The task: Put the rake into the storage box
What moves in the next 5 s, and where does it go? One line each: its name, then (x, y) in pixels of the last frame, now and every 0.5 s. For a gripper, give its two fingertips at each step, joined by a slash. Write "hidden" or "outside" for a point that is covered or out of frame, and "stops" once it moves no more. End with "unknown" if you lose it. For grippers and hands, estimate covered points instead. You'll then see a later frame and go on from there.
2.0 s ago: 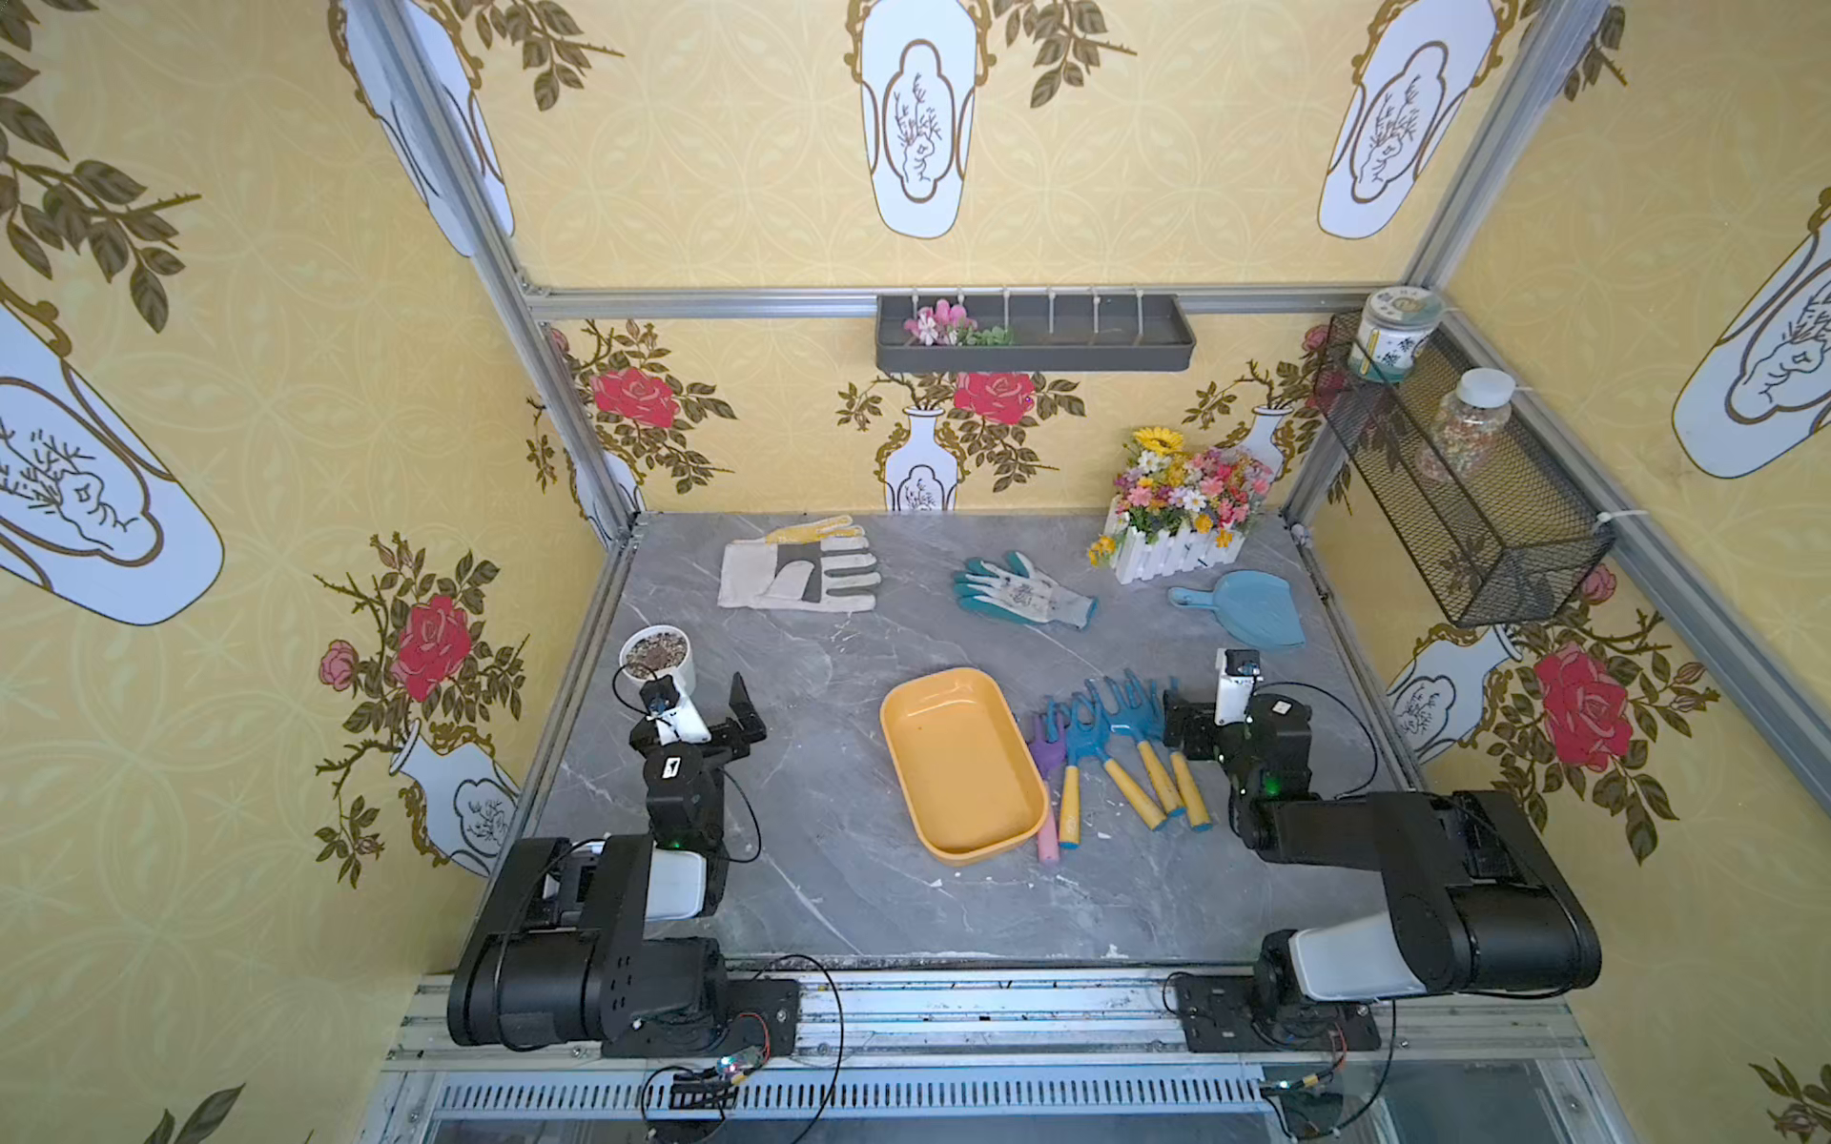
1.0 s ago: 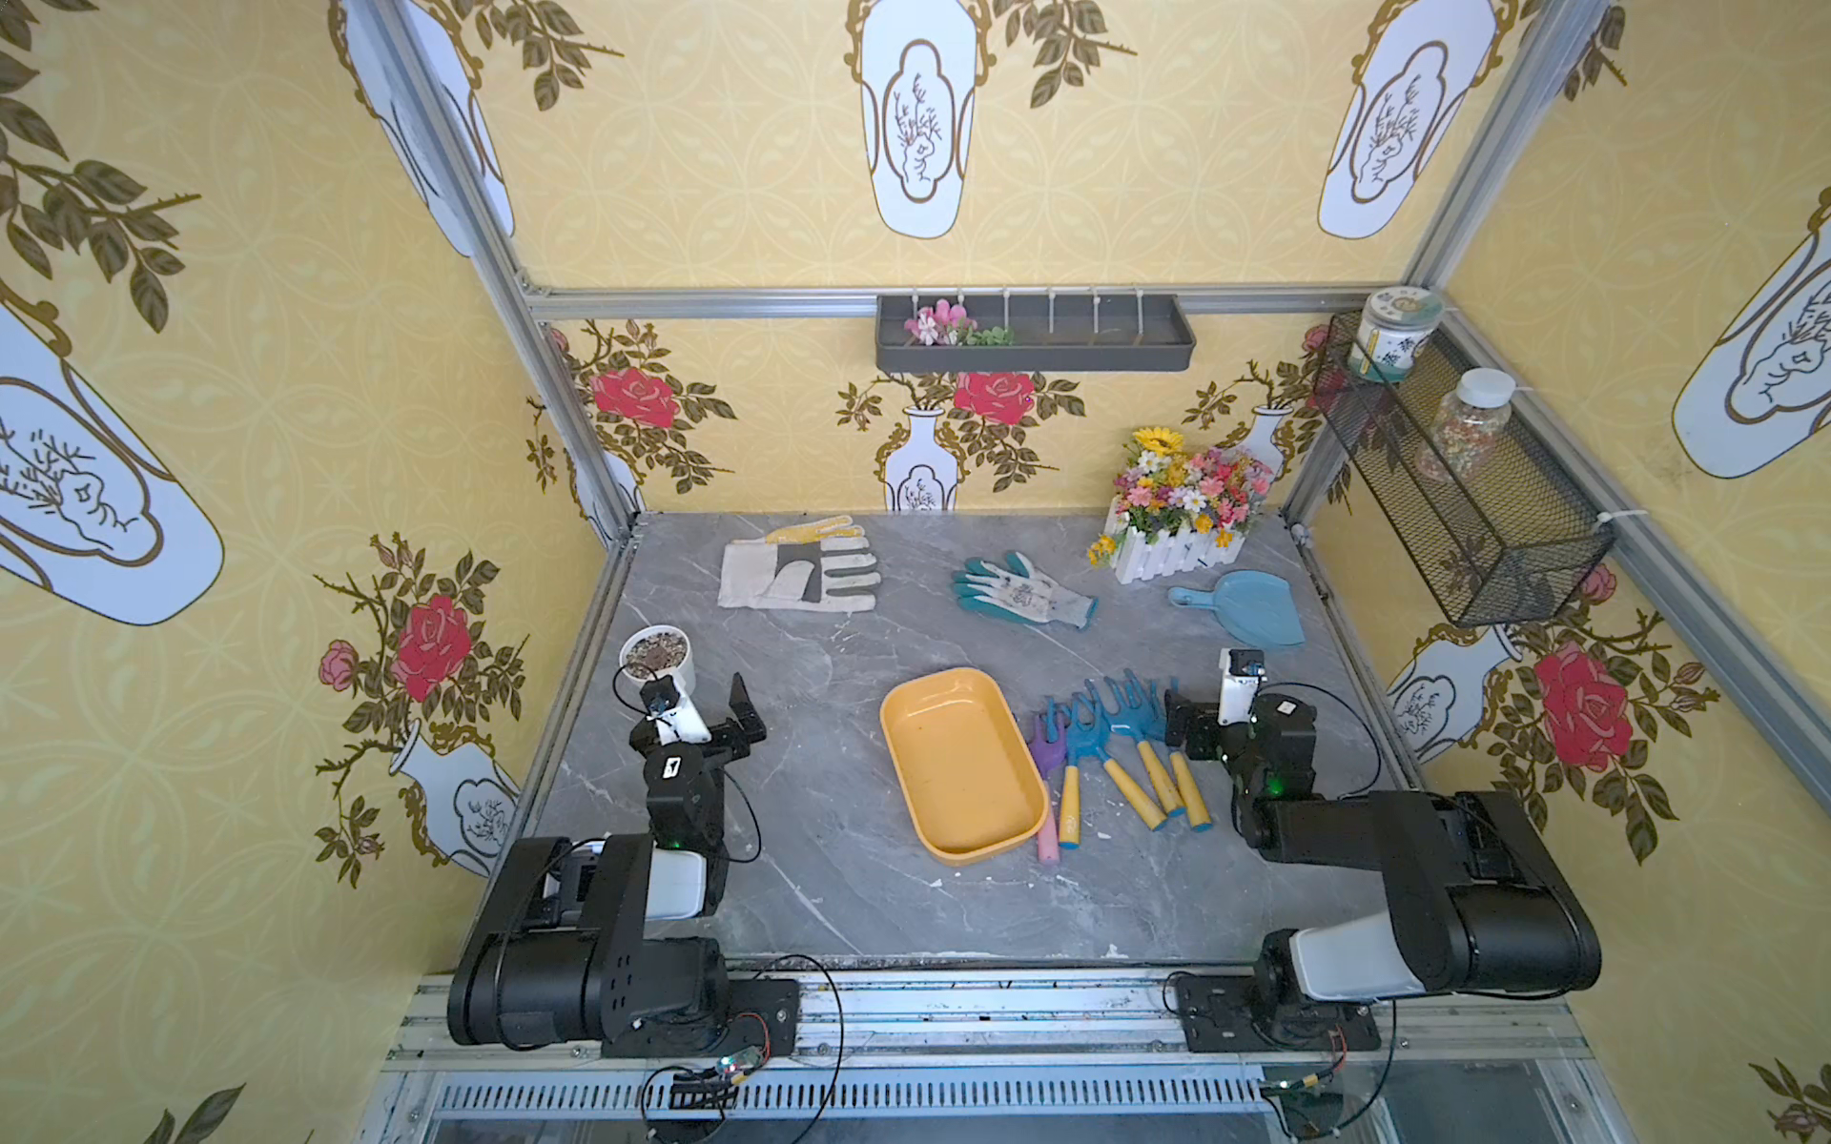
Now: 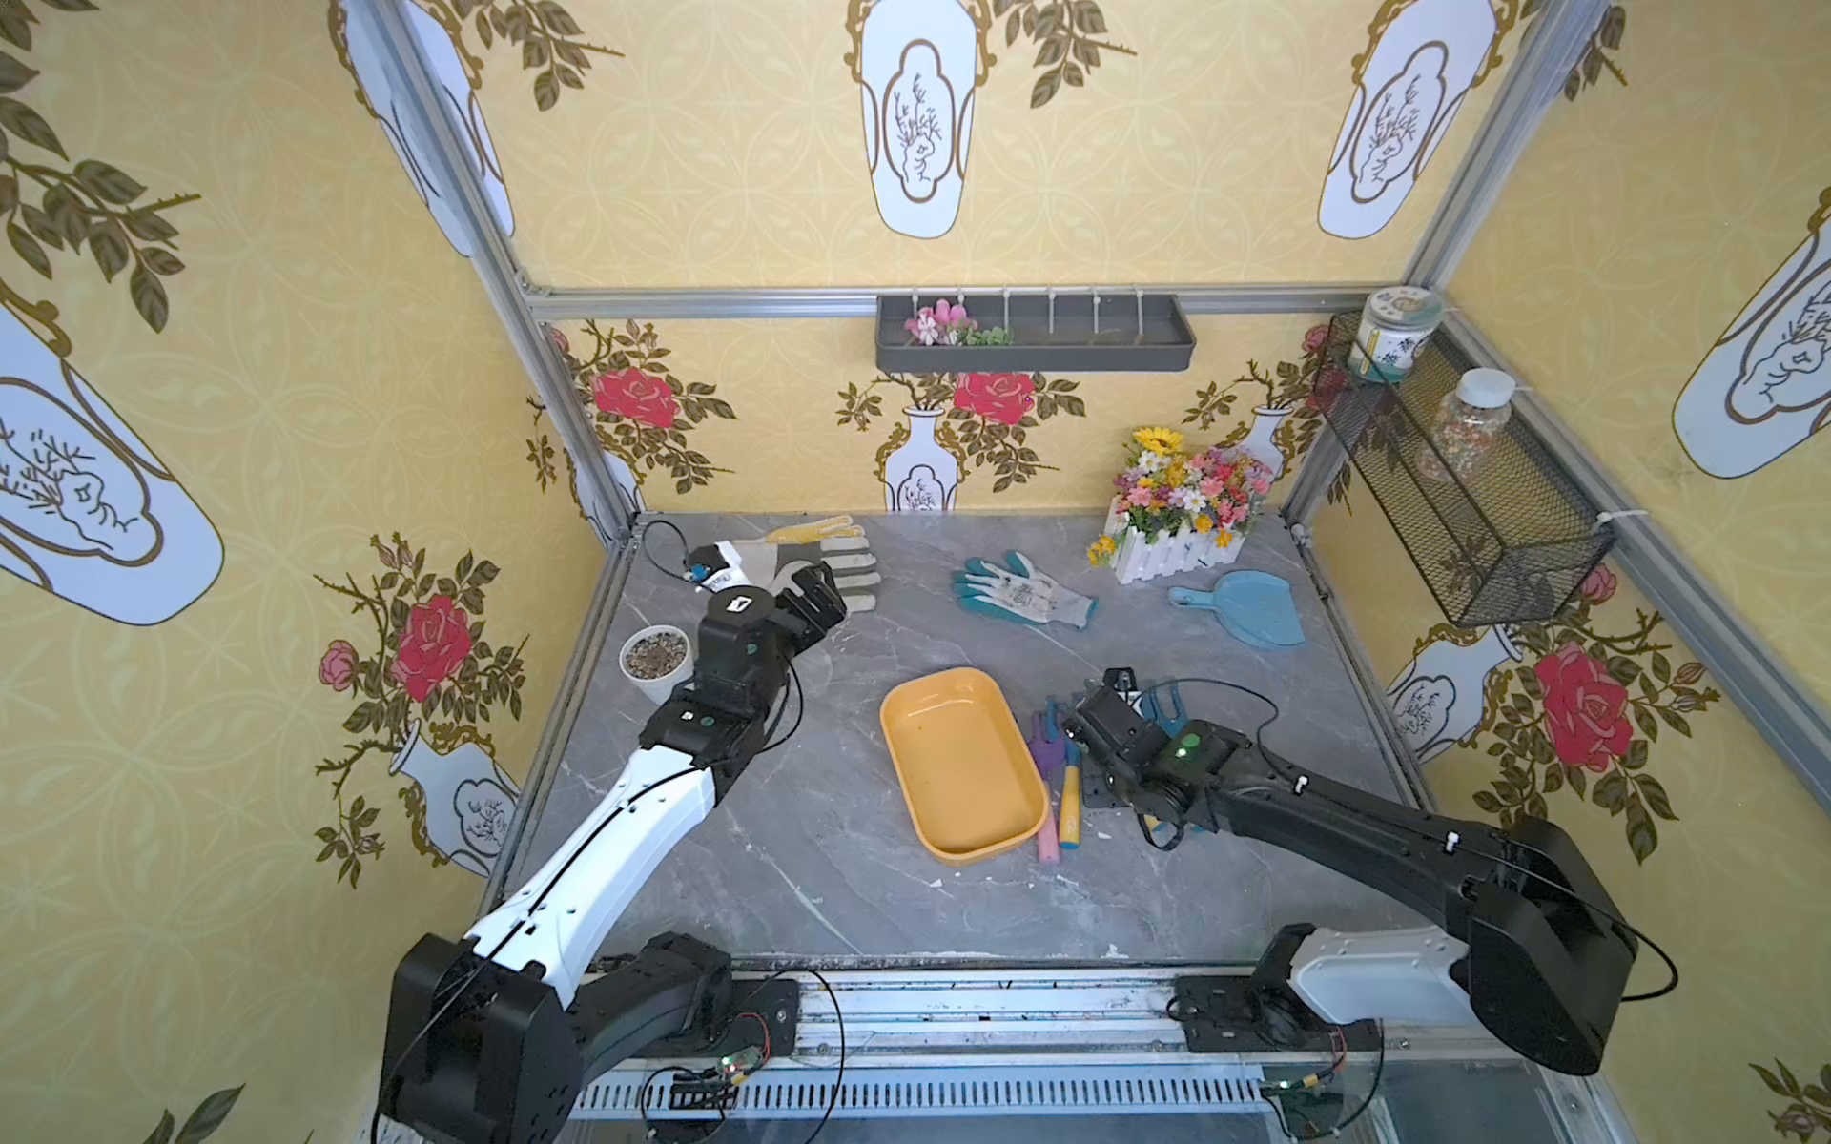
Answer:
blue rake with yellow handle: (1076, 769) (1077, 770) (1082, 764) (1085, 720) (1067, 683) (985, 682) (973, 699) (961, 746) (961, 764) stops
robot's left gripper: (767, 604)/(824, 566) (794, 640)/(858, 600) (790, 637)/(854, 595) (841, 619)/(908, 592) (886, 612)/(950, 594) (919, 631)/(976, 621) (956, 623)/(963, 621) (948, 670)/(952, 669) (951, 692)/(955, 690) (952, 719)/(956, 717) (954, 718)/(966, 715)
robot's right gripper: (1093, 768)/(1129, 770) (1057, 802)/(1092, 803) (1074, 805)/(1093, 806) (1083, 744)/(1102, 747) (1056, 727)/(1074, 729) (969, 706)/(982, 706) (967, 719)/(978, 719) (973, 718)/(1004, 719) (998, 726)/(1032, 729) (1013, 731)/(1049, 735) (1021, 748)/(1059, 753)

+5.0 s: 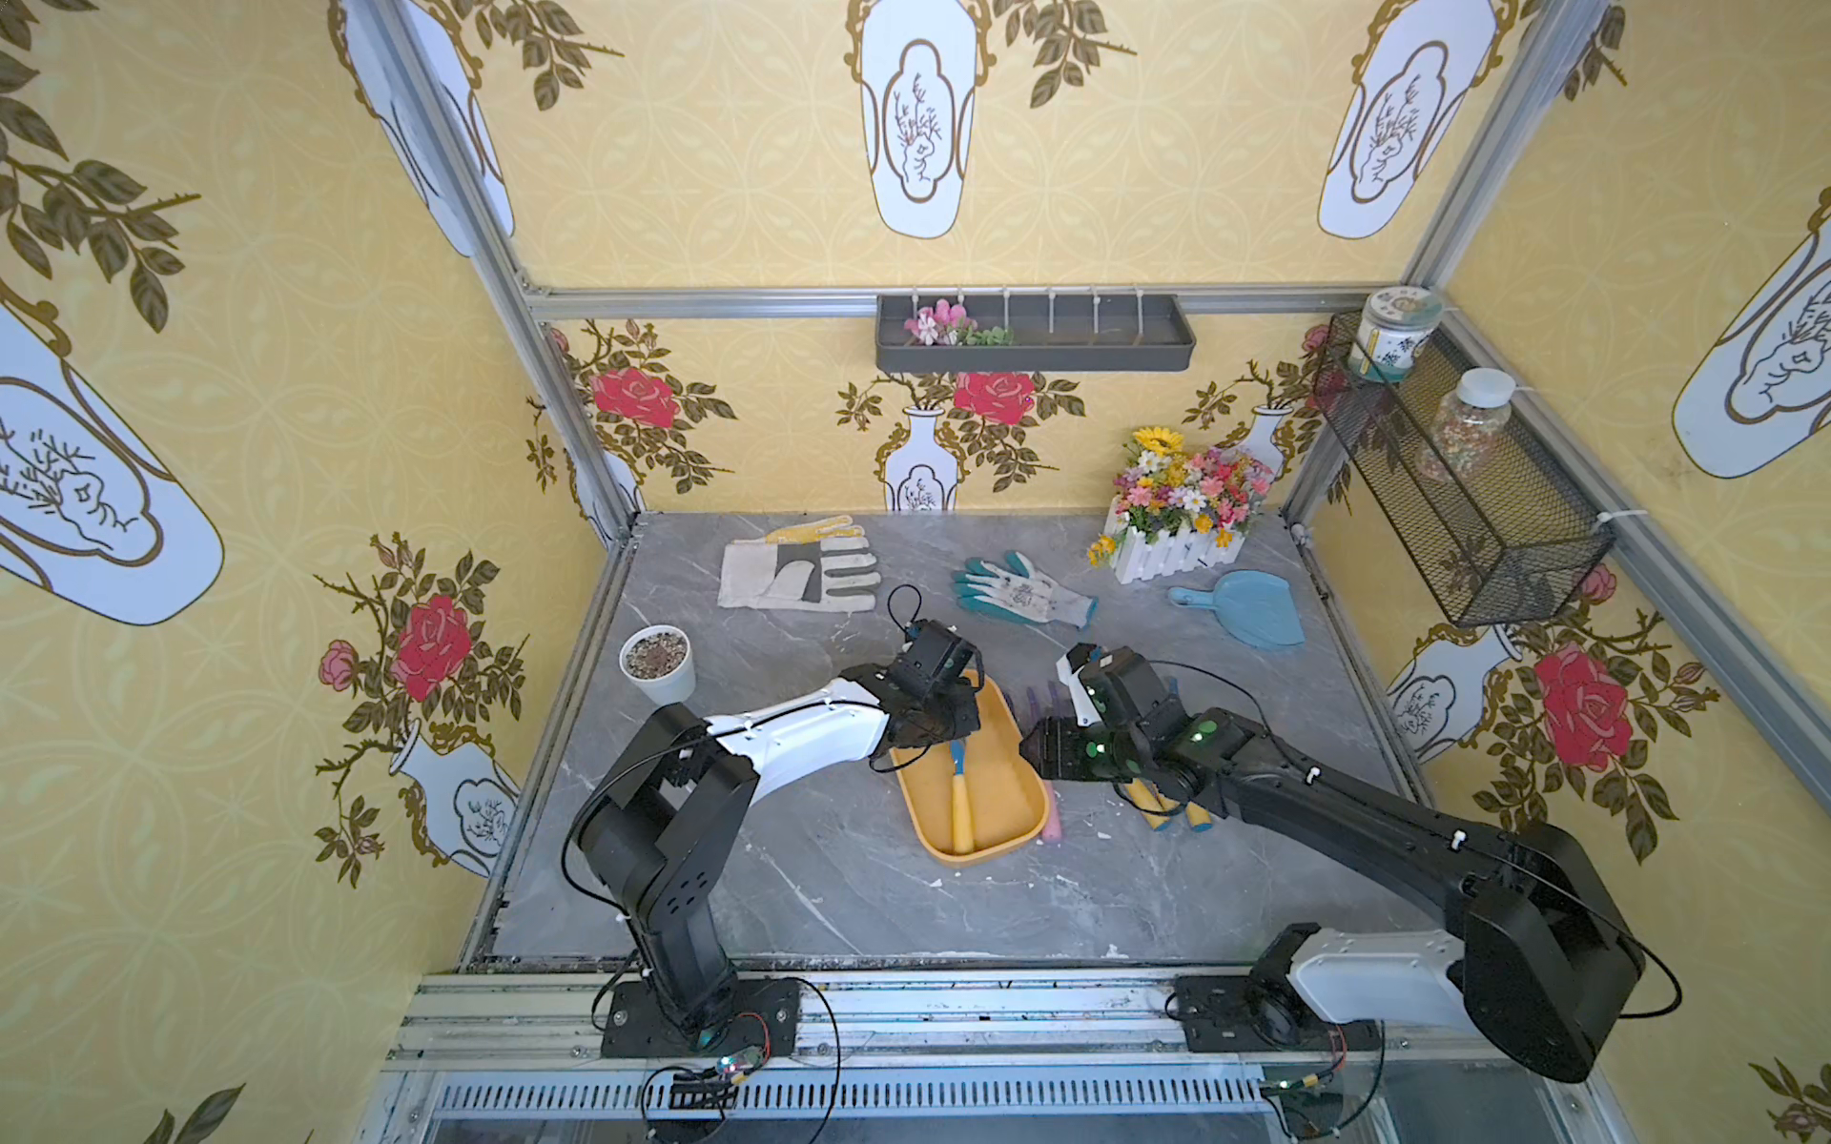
orange storage box: (967, 766) (967, 766) (965, 766) (964, 766) (964, 766) (941, 744) stops
blue rake with yellow handle: (958, 778) (956, 778) (951, 778) (950, 778) (950, 778) (933, 752) stops
blue tool with yellow handle: (1179, 758) (1179, 758) (1179, 758) (1179, 758) (1179, 758) (1179, 758) (1179, 758) (1179, 758) (1179, 758) (1179, 758) (1242, 781)
robot's left gripper: (954, 718)/(966, 715) (927, 700)/(946, 695) (933, 693)/(946, 690) (920, 697)/(931, 695) (902, 725)/(913, 724) (889, 693)/(899, 693) (904, 663)/(914, 663) (891, 685)/(902, 683) (879, 664)/(906, 656) stops
robot's right gripper: (1021, 748)/(1059, 753) (1028, 750)/(1067, 755) (1006, 721)/(1042, 724) (1004, 724)/(1042, 726) (1006, 728)/(1043, 730) (1025, 732)/(1064, 735) (1015, 752)/(1050, 754) (1024, 756)/(1063, 758) (1104, 745)/(1147, 757) (1100, 771)/(1141, 780) (1105, 774)/(1118, 778)

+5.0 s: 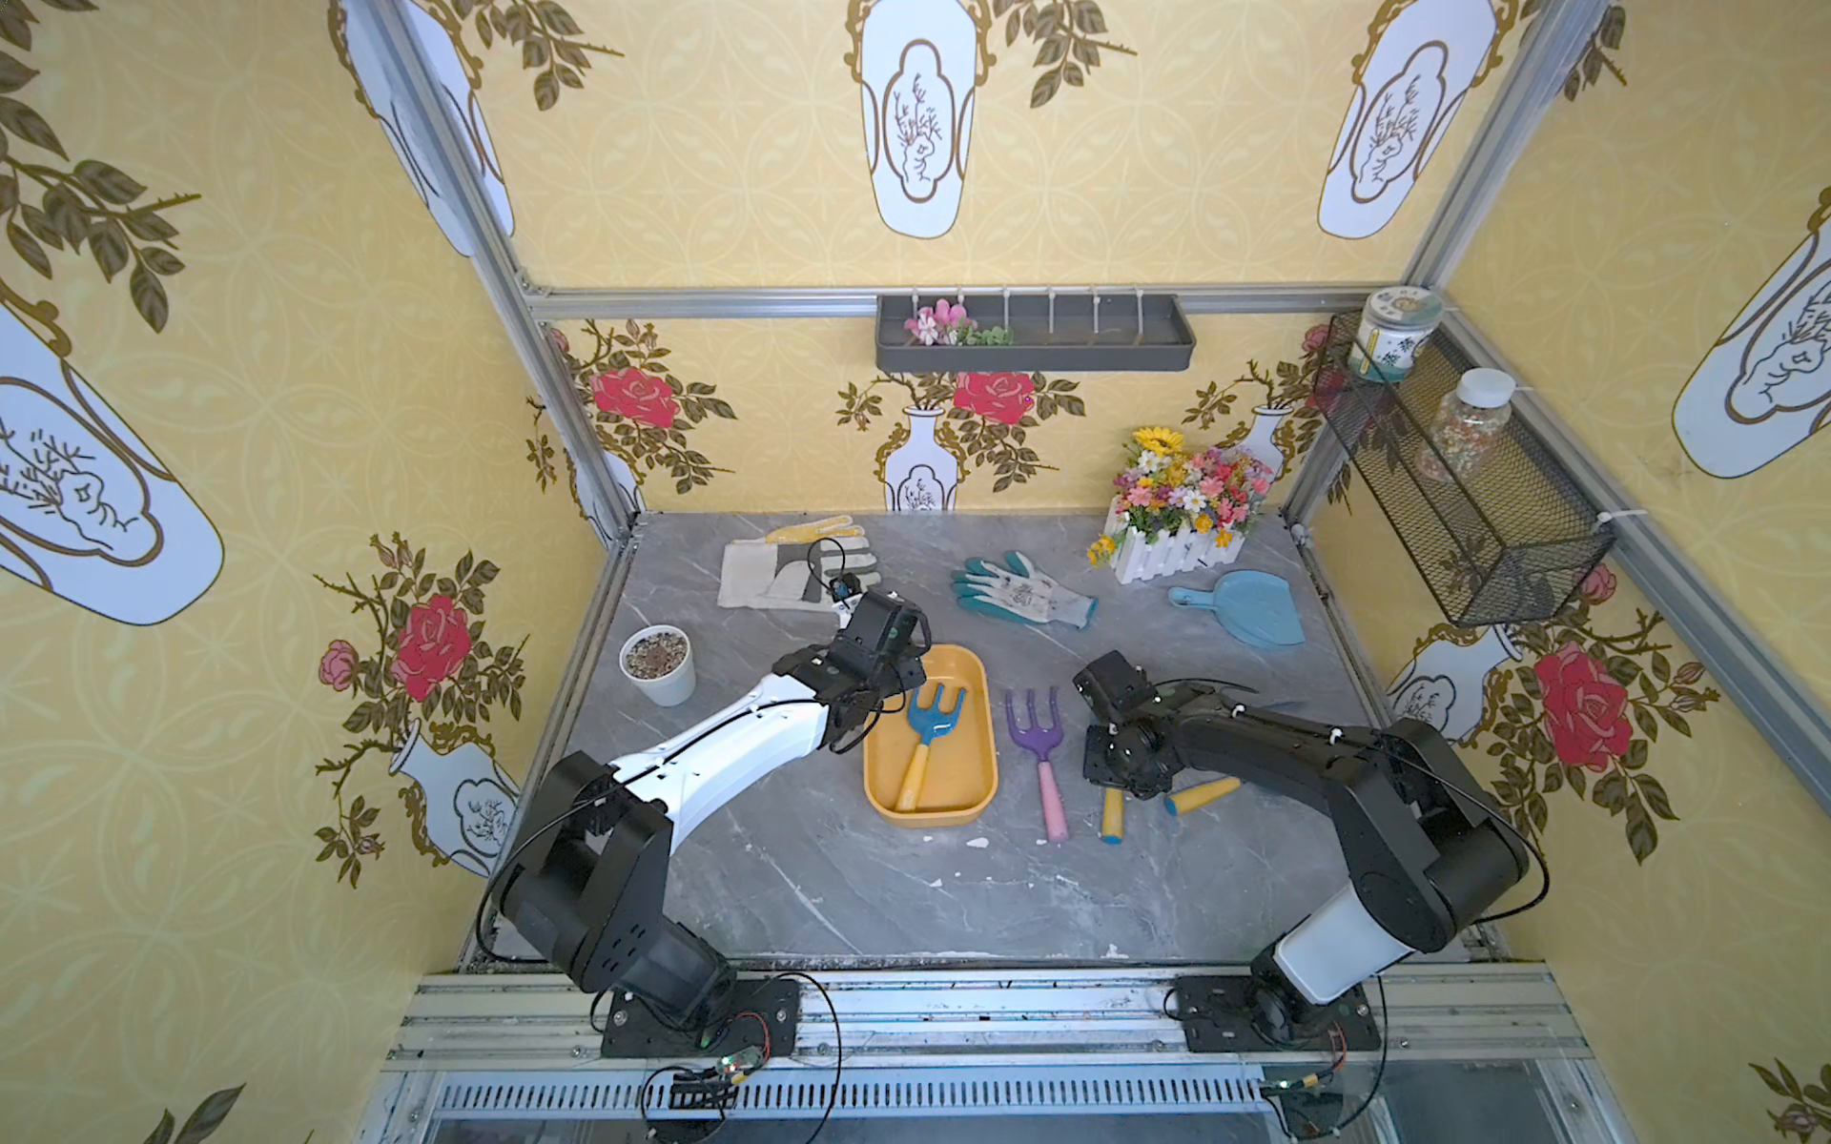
blue rake with yellow handle: (1113, 766) (1081, 715) (1008, 725) (986, 717) (981, 712) (950, 725) (950, 732) (957, 742) stops
robot's left gripper: (879, 664)/(907, 654) (915, 666)/(964, 653) (951, 668)/(996, 658) (959, 672)/(991, 665) (984, 665)/(988, 664) (940, 685)/(945, 684) (944, 689)/(950, 689) (965, 715)/(970, 714) (968, 711)/(985, 708) (929, 699)/(960, 692) (953, 683)/(971, 680)
robot's right gripper: (1105, 774)/(1118, 778) (1071, 722)/(1083, 725) (983, 722)/(994, 724) (971, 715)/(981, 716) (968, 709)/(978, 709) (966, 709)/(992, 712) (977, 711)/(1004, 715) (983, 714)/(1010, 718) (990, 712)/(1022, 716) (1023, 689)/(1057, 699) (1036, 703)/(1069, 714)

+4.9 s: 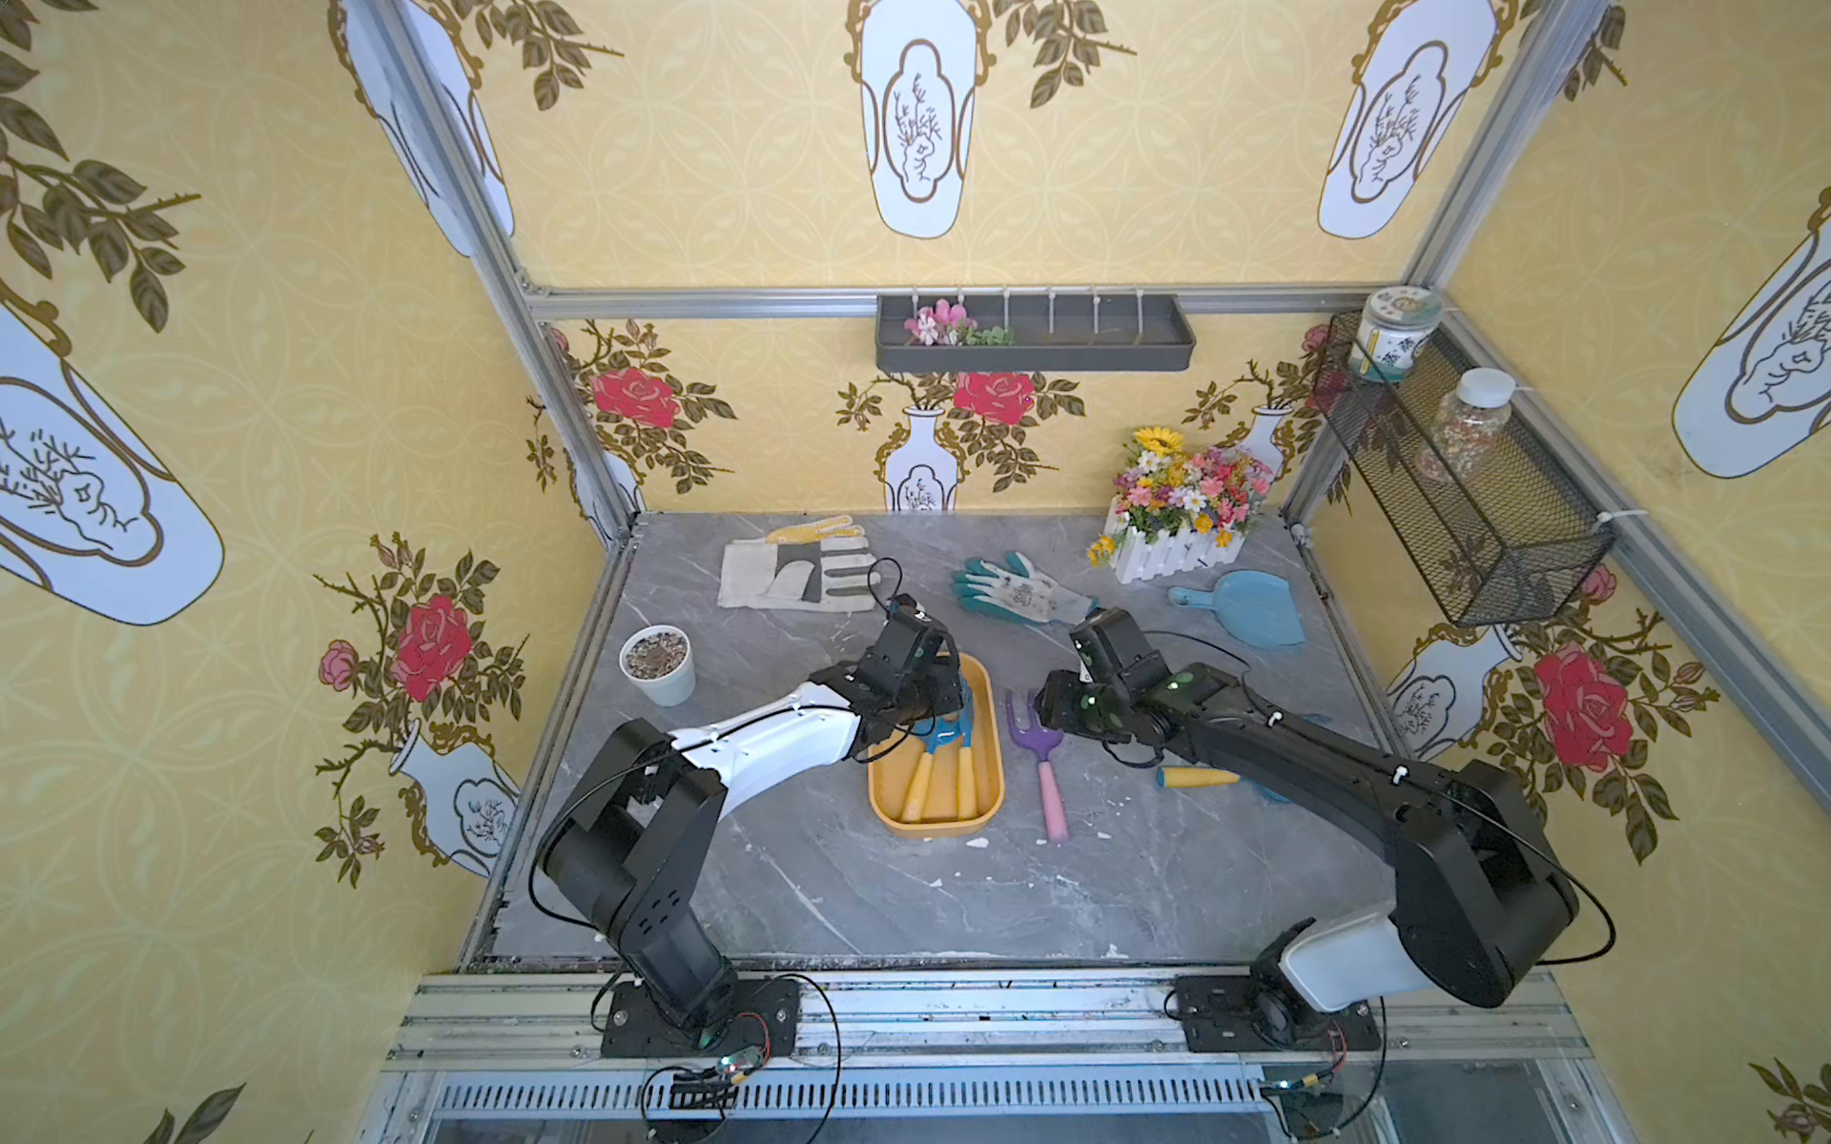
purple rake with pink handle: (1044, 758) (1044, 758) (1044, 758) (1044, 758) (1044, 758) (1041, 755) (1001, 684) (980, 660) stops
robot's left gripper: (942, 685)/(955, 683) (954, 683)/(968, 681) (924, 702)/(941, 700) (898, 680)/(925, 676) (894, 667)/(931, 659) (901, 661)/(943, 651) (943, 656)/(979, 650) (971, 650)/(1001, 646) stops
robot's right gripper: (1036, 703)/(1070, 714) (1034, 699)/(1068, 710) (1035, 709)/(1069, 720) (1033, 743)/(1070, 752) (1039, 791)/(1069, 795) (1042, 777)/(1053, 779) (998, 699)/(1005, 704) (978, 665)/(979, 672) (975, 664)/(975, 672) (964, 673)/(967, 680) (954, 688)/(958, 694)

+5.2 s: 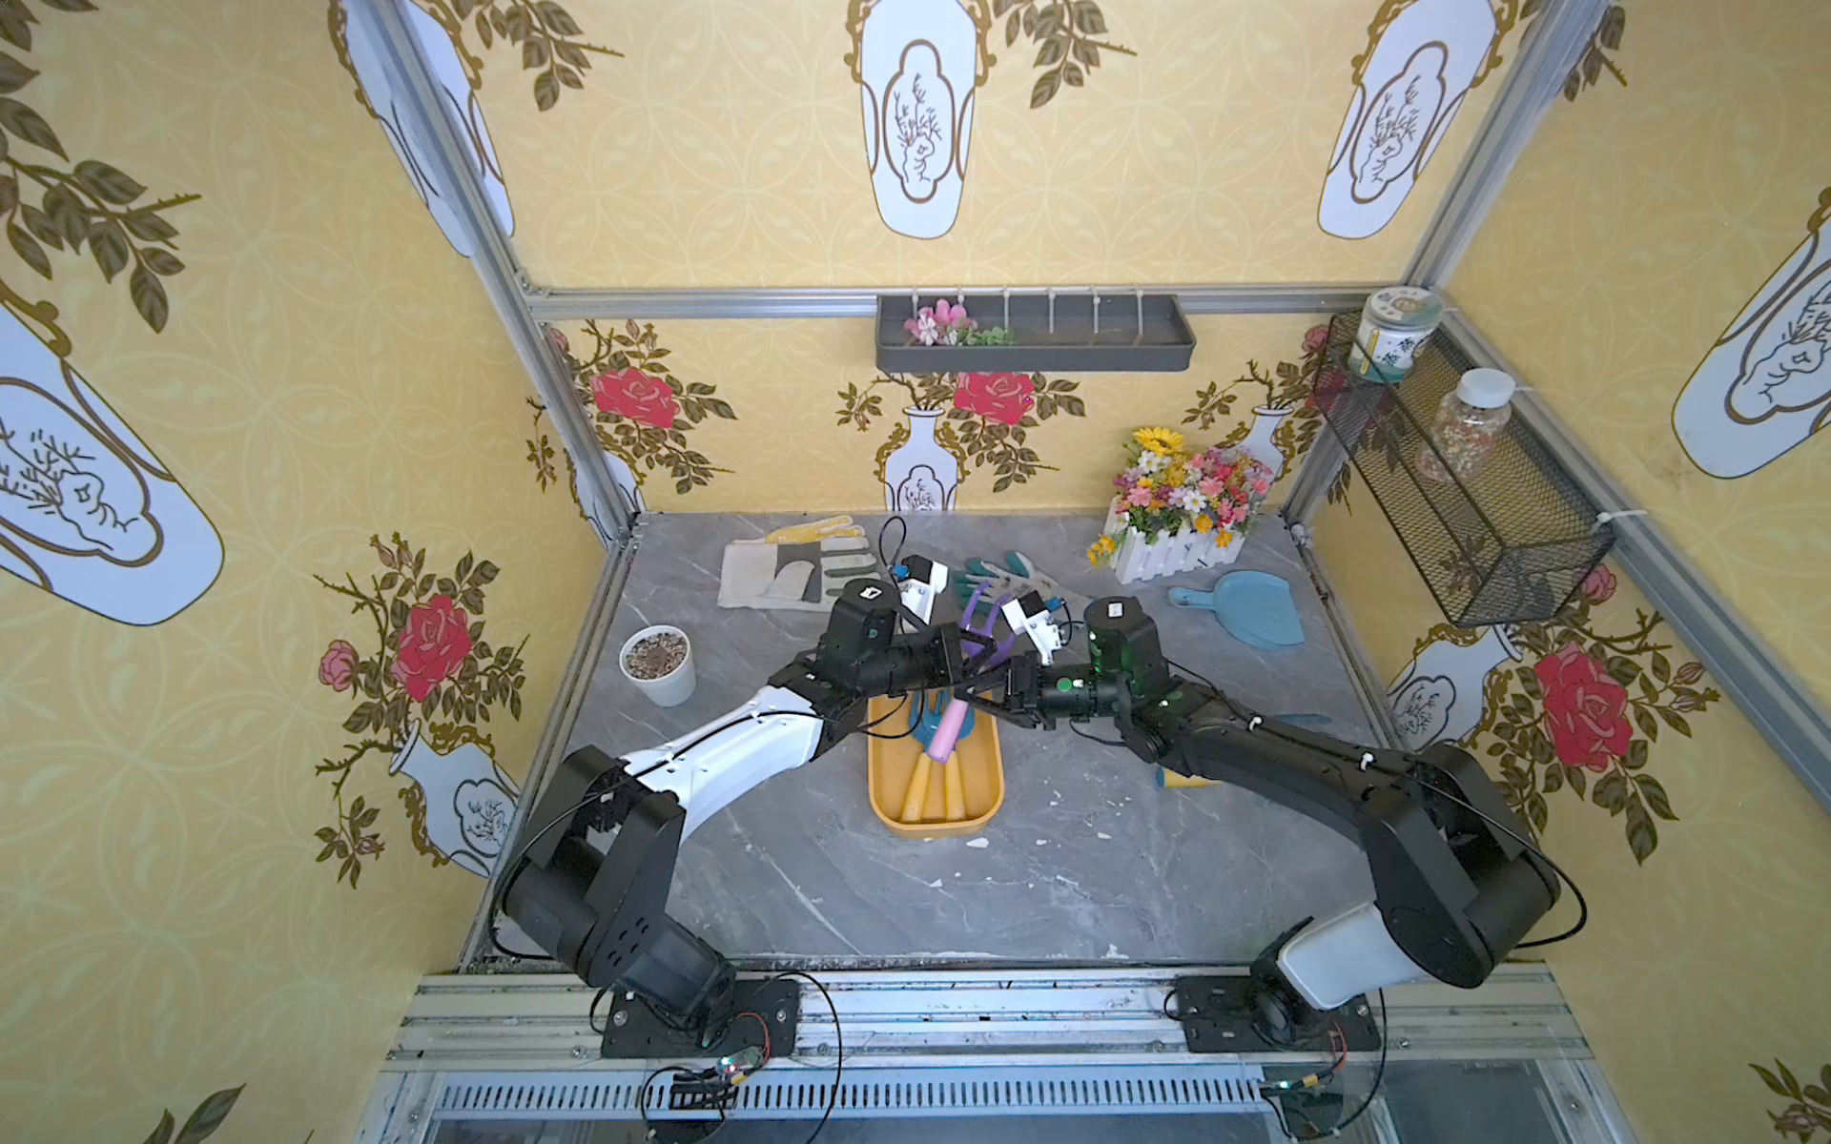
robot's left gripper: (990, 649)/(994, 648) (939, 648)/(945, 646) (930, 647)/(936, 645) (932, 649)/(938, 647) (932, 651)/(938, 649) (934, 648)/(940, 645) (944, 637)/(950, 635) (956, 628)/(962, 626) (943, 645)/(949, 643) stops
robot's right gripper: (954, 690)/(959, 695) (952, 674)/(996, 686) (932, 717)/(987, 715) (907, 725)/(957, 718) (902, 745)/(946, 731) (918, 752)/(949, 740) (942, 746)/(964, 738) (969, 740)/(987, 737) (960, 717)/(988, 715) (943, 722)/(975, 717) (929, 732)/(948, 728)

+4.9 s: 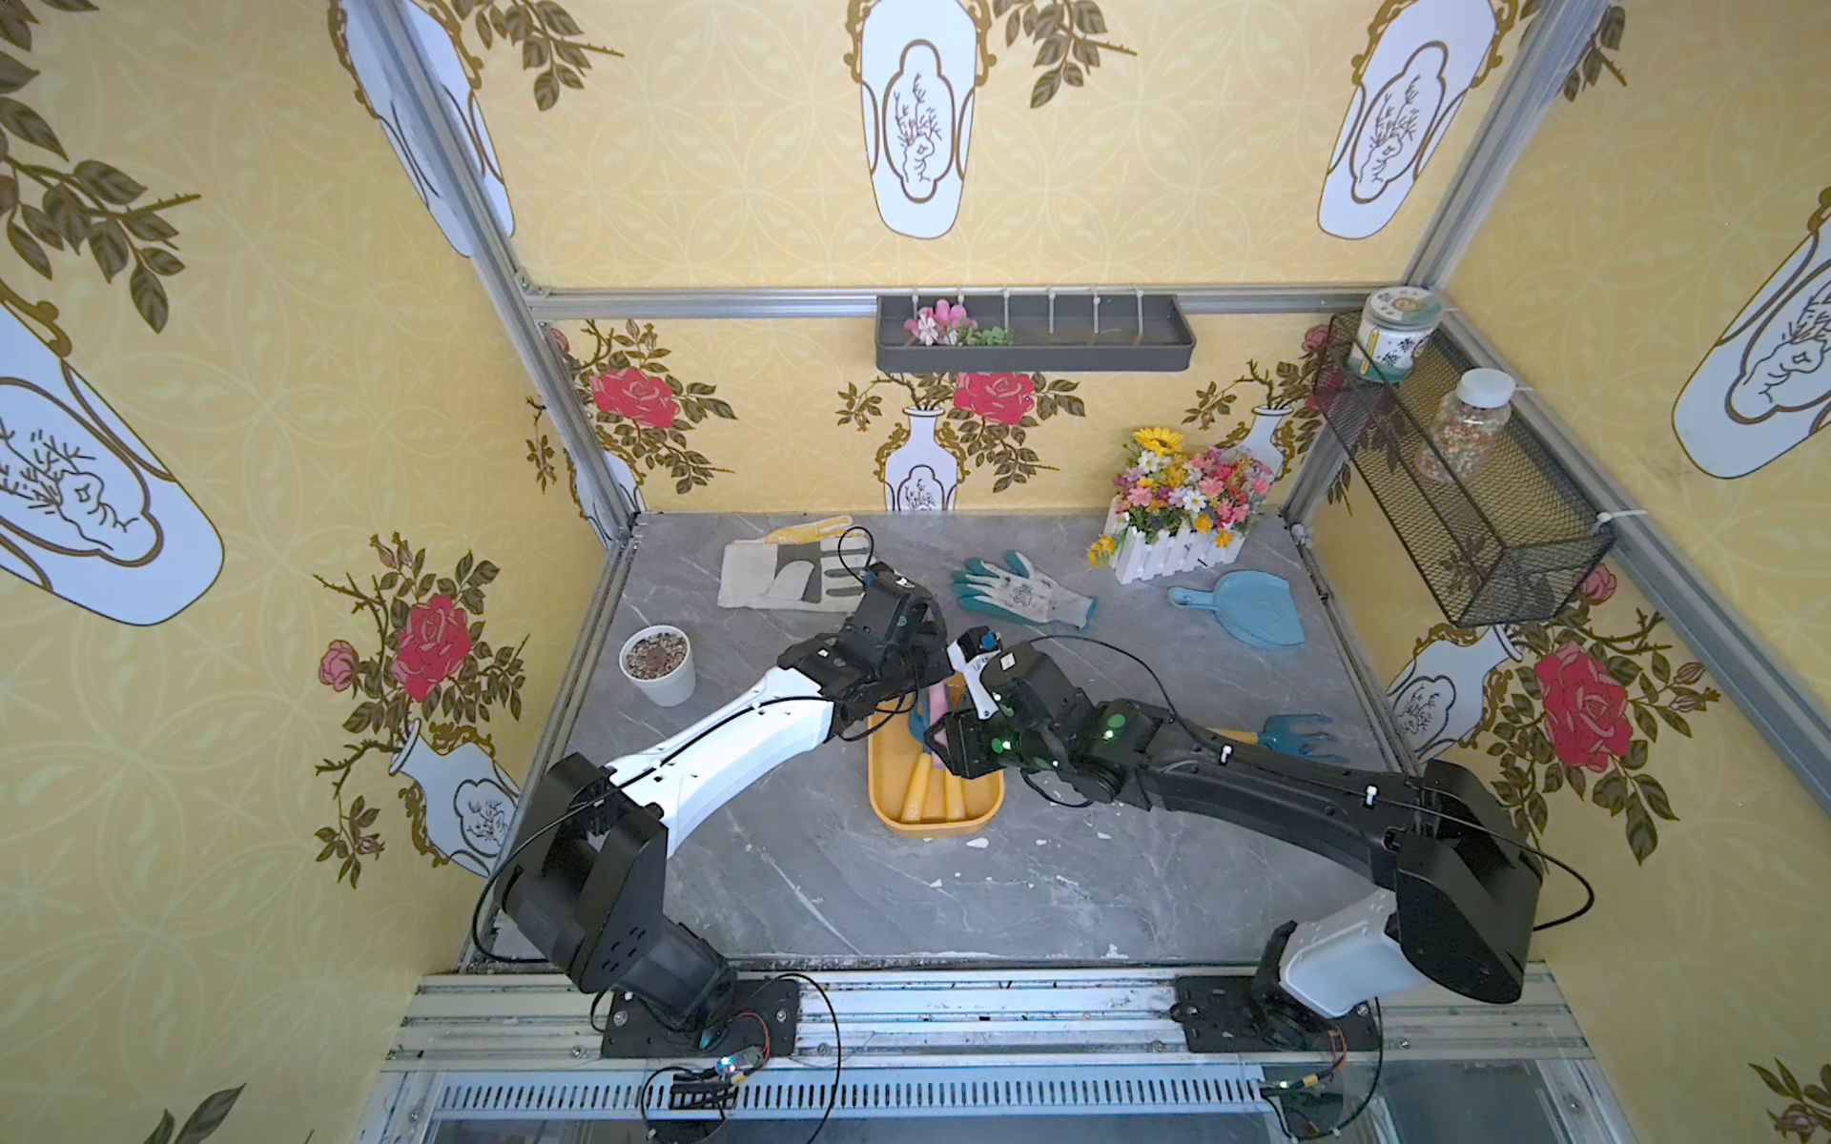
purple rake with pink handle: (935, 681) (938, 681) (942, 676) (966, 645) (974, 615) (969, 617) (965, 620) (954, 634) (918, 692) (924, 729) (930, 744)
robot's left gripper: (936, 653)/(941, 651) (937, 647)/(943, 645) (937, 648)/(966, 637) (931, 640)/(964, 630) (941, 645)/(968, 636) (936, 638)/(961, 631) (959, 651)/(978, 646) (972, 643)/(979, 640) (926, 704)/(937, 699) (925, 740)/(939, 736) (929, 759)/(943, 754)
robot's right gripper: (926, 736)/(956, 730) (936, 730)/(947, 728) (938, 730)/(950, 728) (974, 698)/(984, 701) (963, 670)/(967, 674) (964, 672)/(966, 676) (956, 674)/(959, 679) (952, 681)/(955, 685) (952, 690)/(963, 701) (963, 707)/(975, 718) (974, 716)/(987, 727)

